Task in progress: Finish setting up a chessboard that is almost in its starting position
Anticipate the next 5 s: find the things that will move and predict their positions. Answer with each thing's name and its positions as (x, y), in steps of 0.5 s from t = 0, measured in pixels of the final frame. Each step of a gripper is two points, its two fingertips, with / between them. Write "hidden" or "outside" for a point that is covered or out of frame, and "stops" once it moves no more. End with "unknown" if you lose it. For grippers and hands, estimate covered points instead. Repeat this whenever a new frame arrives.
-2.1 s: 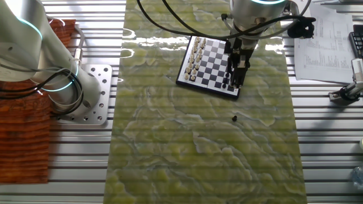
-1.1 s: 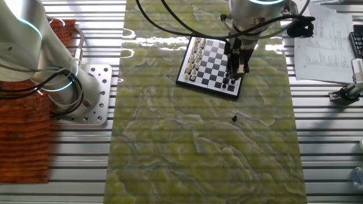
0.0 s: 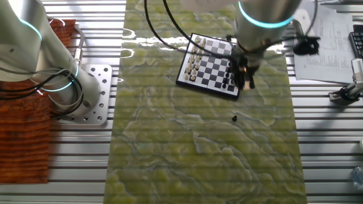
gripper: (237, 84)/(237, 84) (245, 97)/(245, 97) (244, 107)/(244, 107) (240, 109)/(243, 114) (238, 112)/(241, 118) (238, 113)/(241, 118) (236, 112)/(239, 117) (235, 113)/(238, 118) (233, 113)/(235, 118) stops

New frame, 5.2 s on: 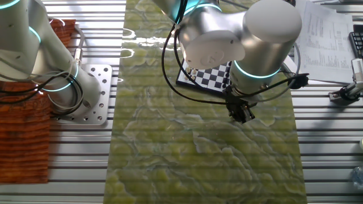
black chess piece: (234, 118) (235, 119) (235, 119) hidden hidden hidden (237, 88) (235, 87) (234, 87) stops
gripper: (233, 115)/(234, 117) (234, 116)/(235, 118) (238, 116)/(239, 118) (241, 104)/(242, 106) (238, 94)/(239, 96) (237, 87)/(239, 88) (237, 85)/(238, 87) (235, 84)/(236, 86) (233, 84)/(234, 86) stops

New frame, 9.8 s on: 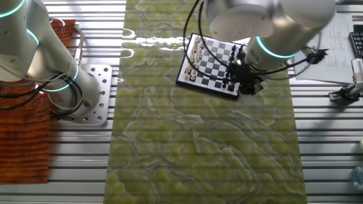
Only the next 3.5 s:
gripper: (235, 85)/(239, 90) (238, 92)/(240, 94) (243, 105)/(243, 105) (242, 112)/(242, 112) (242, 115)/(242, 115) (240, 116)/(240, 116) (243, 111)/(243, 111) (243, 111)/(243, 111)

